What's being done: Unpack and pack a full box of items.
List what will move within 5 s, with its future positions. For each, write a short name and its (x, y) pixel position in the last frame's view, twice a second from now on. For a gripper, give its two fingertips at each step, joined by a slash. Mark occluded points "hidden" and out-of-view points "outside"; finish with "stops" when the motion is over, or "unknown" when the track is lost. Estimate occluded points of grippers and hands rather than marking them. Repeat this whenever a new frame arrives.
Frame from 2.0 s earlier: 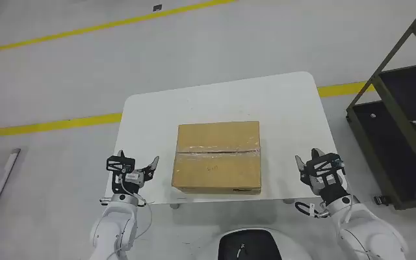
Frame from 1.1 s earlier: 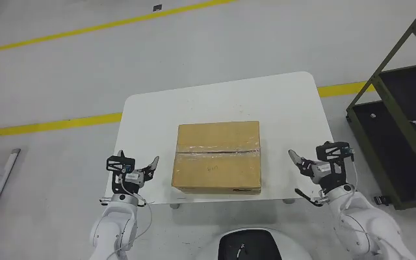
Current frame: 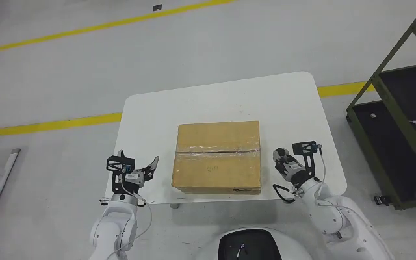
clear packing tape strip: (218, 153) (210, 153) (210, 153) (210, 153) (210, 153) (210, 153) (210, 153) (209, 153) (207, 153) (203, 151) (198, 149)
robot's left gripper: (119, 152)/(160, 158) (120, 152)/(161, 158) (161, 130)/(201, 156) (160, 131)/(201, 155) (215, 125)/(249, 164) (218, 126)/(251, 165) (241, 131)/(259, 169) (239, 144)/(246, 164) (236, 143)/(244, 165) (237, 146)/(240, 157) (229, 138)/(229, 138)
robot's right gripper: (274, 152)/(274, 152) (252, 155)/(252, 155) (261, 151)/(262, 151) (271, 151)/(271, 151) (275, 150)/(276, 150) (279, 151)/(279, 151) (279, 153)/(279, 153) (281, 154)/(281, 154) (281, 154)/(281, 154) (281, 153)/(281, 153) (278, 148)/(278, 148)

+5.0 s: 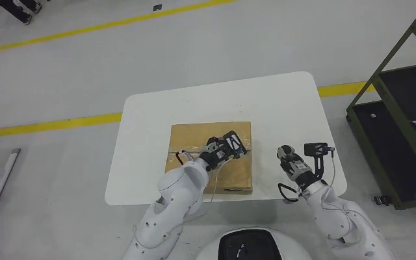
clear packing tape strip: (198, 149) (181, 142) (170, 135) (158, 135) (141, 136) (123, 137) (118, 138) (118, 140) hidden hidden hidden
robot's left gripper: (229, 138)/(229, 138) (192, 128)/(193, 129) (172, 124)/(172, 124) (154, 124)/(154, 124) (115, 126)/(115, 127) (98, 127)/(98, 127) (75, 129)/(104, 131) (43, 138)/(96, 138) (77, 127)/(127, 136) (186, 124)/(217, 157) (205, 123)/(219, 158)
robot's right gripper: (278, 148)/(278, 148) (258, 140)/(258, 140) (237, 144)/(238, 144) (235, 145)/(236, 145) (234, 147)/(234, 147) (235, 146)/(236, 146) (235, 146)/(236, 146) (235, 146)/(236, 146) (237, 141)/(243, 138) (264, 136)/(275, 134) (275, 138)/(284, 137)

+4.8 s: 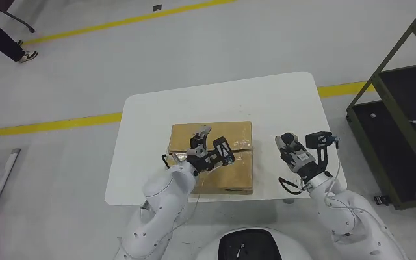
robot's left gripper: (203, 124)/(221, 159) (203, 122)/(214, 157) (204, 124)/(210, 144) (213, 136)/(213, 137) (210, 98)/(218, 127) (213, 73)/(219, 109) (216, 78)/(219, 113) (202, 76)/(217, 112) (173, 107)/(204, 136) (159, 128)/(194, 152) (158, 129)/(193, 153)
robot's right gripper: (274, 138)/(283, 136) (276, 138)/(284, 137) (275, 139)/(282, 138) (276, 139)/(282, 138) (277, 140)/(285, 138) (285, 142)/(293, 141) (285, 142)/(293, 141) (271, 145)/(296, 139) (258, 165)/(279, 146) (257, 169)/(277, 146) (253, 163)/(267, 147)

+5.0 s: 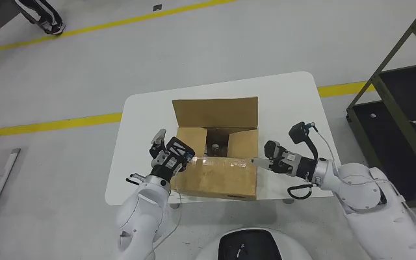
brown cardboard box: (215, 152) (215, 152) (214, 153) (213, 153) (212, 150) (212, 146) (212, 142) (215, 143) (216, 144) (214, 146) (215, 151)
robot's left gripper: (158, 129)/(193, 153) (144, 131)/(182, 152) (146, 131)/(183, 152) (146, 130)/(183, 152) (139, 127)/(178, 147) (145, 107)/(186, 131) (172, 114)/(202, 146) (184, 119)/(209, 155) (197, 129)/(218, 169) (197, 135)/(217, 176) (185, 129)/(211, 166)
robot's right gripper: (253, 163)/(267, 147) (245, 167)/(254, 159) (244, 175)/(254, 163) (239, 183)/(246, 171) (240, 170)/(240, 170) (250, 141)/(250, 141) (248, 152)/(248, 152) (247, 160)/(261, 136) (259, 151)/(276, 130) (248, 156)/(249, 155) (247, 181)/(248, 181)

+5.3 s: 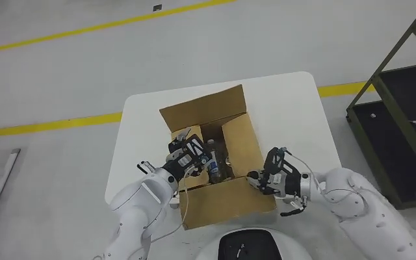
brown cardboard box: (216, 155) (216, 154) (210, 155) stops
robot's left gripper: (183, 126)/(212, 161) (183, 126)/(212, 162) (184, 129)/(212, 164) (184, 134)/(206, 165) (179, 134)/(197, 158) (171, 130)/(180, 140) (137, 119)/(167, 147) (120, 127)/(149, 153) (118, 122)/(150, 148) (174, 112)/(211, 146) (216, 128)/(248, 165)
robot's right gripper: (246, 179)/(246, 178) (272, 150)/(272, 150) (254, 163)/(255, 163) (257, 143)/(257, 142) (239, 153)/(239, 153) (242, 150)/(242, 150) (242, 148)/(243, 148) (242, 150)/(242, 149) (247, 140)/(247, 139) (284, 135)/(285, 135) (283, 150)/(283, 149)

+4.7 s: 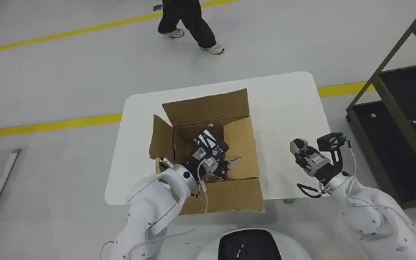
brown cardboard box: (208, 153) (208, 153) (208, 153) (208, 153) (209, 153) (211, 153) (213, 152) (216, 152) stops
robot's left gripper: (208, 124)/(241, 161) (215, 129)/(248, 165) (222, 141)/(250, 145) (225, 147)/(251, 148) (217, 153)/(239, 146) (226, 159)/(246, 149) (240, 145)/(257, 137) (275, 145)/(298, 147) (278, 150)/(302, 152) (275, 149)/(298, 149) (233, 133)/(257, 131)
robot's right gripper: (290, 142)/(290, 142) (278, 155)/(278, 154) (272, 158)/(272, 158) (269, 158)/(269, 158) (264, 161)/(264, 161) (259, 162)/(259, 162) (269, 150)/(282, 145) (306, 134)/(315, 140) (295, 130)/(299, 131) (290, 134)/(290, 134) (291, 136)/(291, 137)

